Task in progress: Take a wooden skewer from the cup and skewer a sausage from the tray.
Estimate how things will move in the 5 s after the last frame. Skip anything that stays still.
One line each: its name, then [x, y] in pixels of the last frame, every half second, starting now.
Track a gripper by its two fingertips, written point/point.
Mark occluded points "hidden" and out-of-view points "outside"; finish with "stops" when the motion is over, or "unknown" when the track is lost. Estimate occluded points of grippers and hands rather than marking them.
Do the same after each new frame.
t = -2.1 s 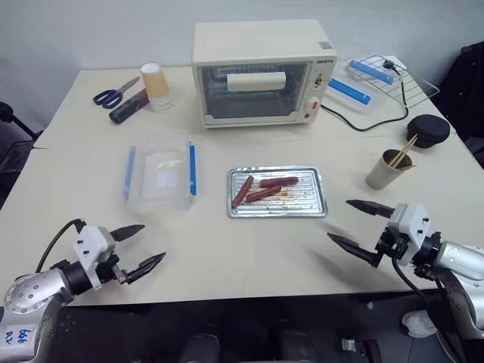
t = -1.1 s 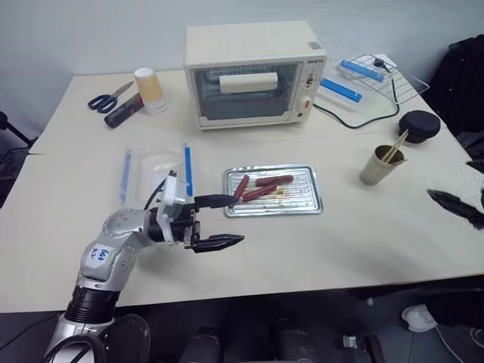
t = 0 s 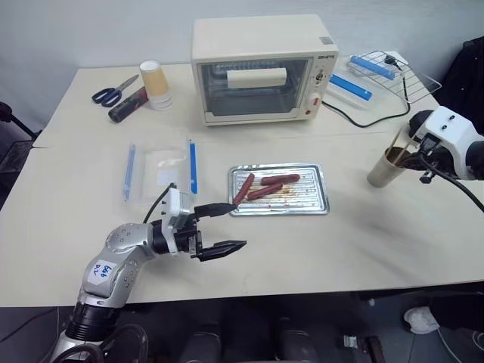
wooden skewer: [399, 157] [405, 141] [331, 175] [296, 192] [281, 195] [268, 194] [223, 187] [157, 184] [164, 187] [171, 190] [178, 193]
left gripper: [237, 207]/[247, 242] [236, 206]/[246, 240] [242, 192]/[249, 227] [262, 189]/[268, 213] [276, 196]/[280, 206] [273, 196]/[276, 200] [228, 189]/[231, 193] [165, 183]/[168, 187] [171, 186]/[174, 190] [177, 189]/[181, 193] [184, 193]/[187, 197]
right gripper: [405, 144]/[399, 163] [420, 129]/[422, 133] [357, 159]/[358, 163] [319, 178]/[320, 183] [306, 180]/[306, 185] [309, 183]/[309, 193] [329, 193]/[325, 215] [327, 203]/[321, 231] [273, 180]/[272, 210] [260, 181]/[261, 203] [267, 184]/[269, 205]

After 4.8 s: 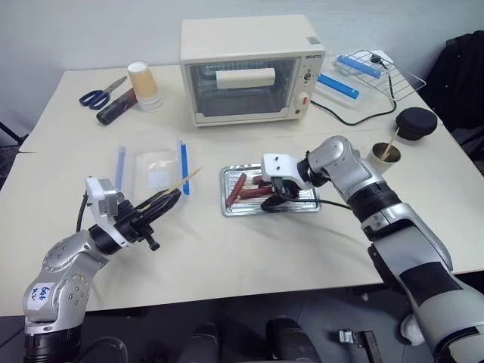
wooden skewer: [172, 189] [186, 199] [201, 209] [221, 215] [231, 219] [233, 220] [234, 220] [235, 221] [245, 219] [255, 216] [259, 217]
red sausage: [257, 193] [276, 193] [294, 193] [294, 207] [289, 211] [288, 212] [287, 214] [285, 216] [285, 214] [289, 213] [292, 215]
left gripper: [178, 189]/[181, 193] [193, 198]/[196, 202] [207, 208]/[211, 212] [224, 214]/[227, 219] [232, 219]/[236, 224] [234, 220]/[237, 225] [234, 220]/[237, 225] [235, 221]/[237, 226] [244, 218]/[247, 224] [252, 215]/[255, 221] [257, 216]/[260, 222]
right gripper: [258, 184]/[261, 206] [280, 185]/[282, 202] [302, 187]/[302, 197] [301, 201]/[302, 210] [296, 205]/[297, 216] [294, 206]/[295, 216] [294, 208]/[295, 218] [292, 210]/[294, 220] stops

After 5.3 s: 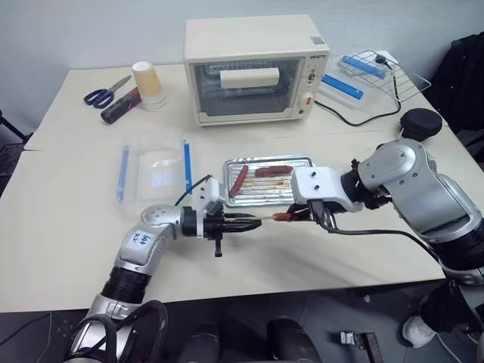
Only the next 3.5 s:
wooden skewer: [262, 218] [262, 219] [265, 219] [266, 222] [225, 210] [140, 164] [147, 162] [161, 166]
red sausage: [293, 217] [295, 219] [298, 222] [301, 223] [259, 201] [159, 139] [159, 144] [176, 153]
left gripper: [259, 217]/[262, 223] [260, 218]/[263, 223] [263, 219]/[266, 224] [265, 221]/[268, 227] [224, 211]/[228, 216] [141, 171]/[146, 173] [149, 167]/[154, 169] [157, 157]/[175, 169]
right gripper: [287, 211]/[289, 221] [289, 212]/[290, 220] [289, 213]/[291, 224] [289, 220]/[293, 243] [307, 210]/[309, 232] [329, 169]/[313, 206] [335, 152]/[310, 194] [335, 161]/[312, 204]

